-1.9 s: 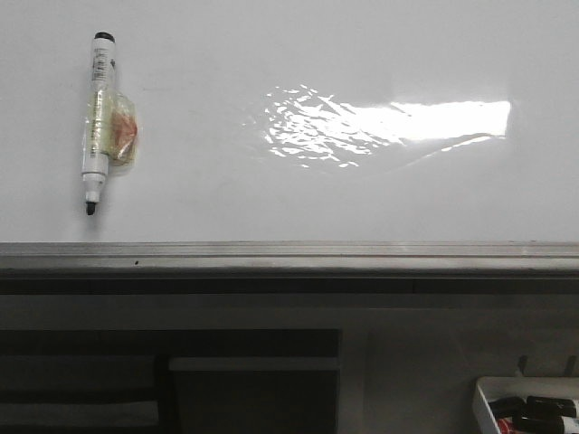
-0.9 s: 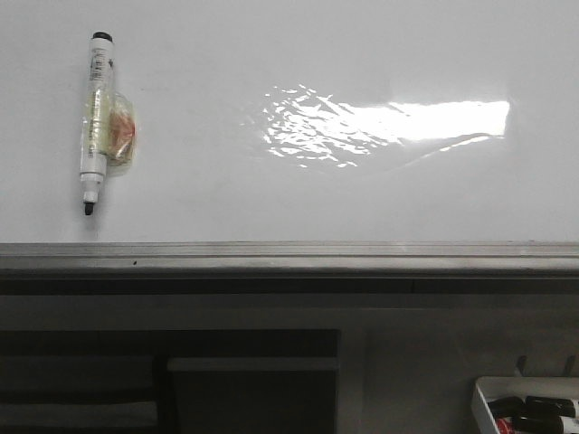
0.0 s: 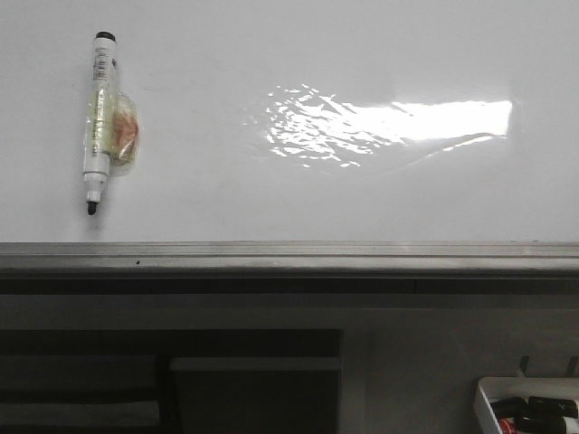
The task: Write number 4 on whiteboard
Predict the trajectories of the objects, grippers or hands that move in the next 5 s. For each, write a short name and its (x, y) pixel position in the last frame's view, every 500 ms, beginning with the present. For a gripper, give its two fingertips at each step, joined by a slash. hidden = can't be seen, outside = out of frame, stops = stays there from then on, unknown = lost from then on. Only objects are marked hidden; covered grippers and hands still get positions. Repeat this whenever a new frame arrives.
white marker with taped red magnet: (102, 124) (102, 124) (102, 124) (102, 124) (102, 124) (108, 122) (202, 103) (283, 96) (284, 101) (280, 111) (294, 87)
left gripper: outside outside outside (100, 98)/(77, 92) (123, 150)/(92, 138) (121, 181)/(88, 160) (178, 188)/(155, 162) (233, 196)/(219, 161) (234, 201)/(219, 164) (226, 194)/(209, 157) (185, 104)/(148, 72)
right gripper: outside outside outside outside outside outside outside (488, 92)/(540, 86) (314, 76)/(361, 72) (293, 69)/(332, 68) (303, 45)/(338, 46)

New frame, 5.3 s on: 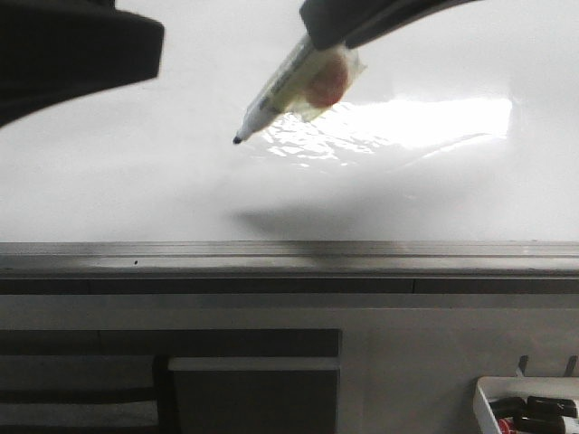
white marker with taped red magnet: (302, 72) (273, 16) (278, 78) (357, 73) (299, 5) (295, 179) (247, 139) (248, 139) (249, 117) (214, 112) (169, 111)
left gripper: (160, 50)/(112, 22) (111, 3)/(86, 0) (110, 5)/(86, 0) (110, 5)/(86, 0) (110, 5)/(86, 0) (118, 21)/(93, 9) (219, 178)/(181, 127) (232, 184)/(215, 159) (226, 172)/(209, 151) (202, 162)/(184, 127) (173, 151)/(153, 99)
right gripper: (309, 31)/(342, 33) outside (283, 44)/(309, 44) (375, 52)/(402, 53) outside (296, 146)/(325, 144) (241, 99)/(276, 96) (243, 99)/(277, 94) (185, 57)/(289, 55) outside outside

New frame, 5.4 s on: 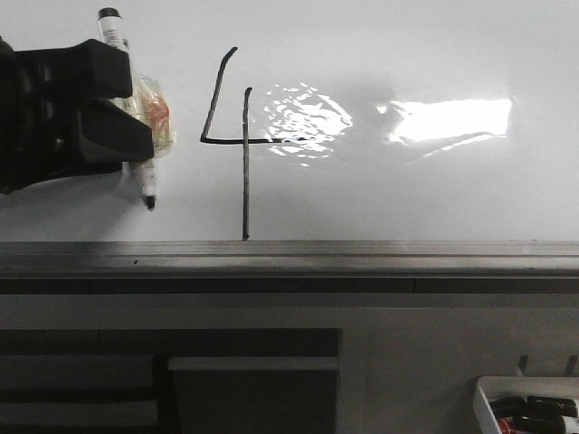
white marker with taped red magnet: (133, 110) (117, 151) (115, 152) (115, 152) (115, 152) (116, 152) (120, 152) (115, 152) (115, 152) (114, 152) (109, 153)
left gripper: (150, 143)/(128, 77) (124, 104)/(89, 36) (108, 69)/(58, 0) (11, 0)/(0, 0) outside outside outside outside outside outside outside

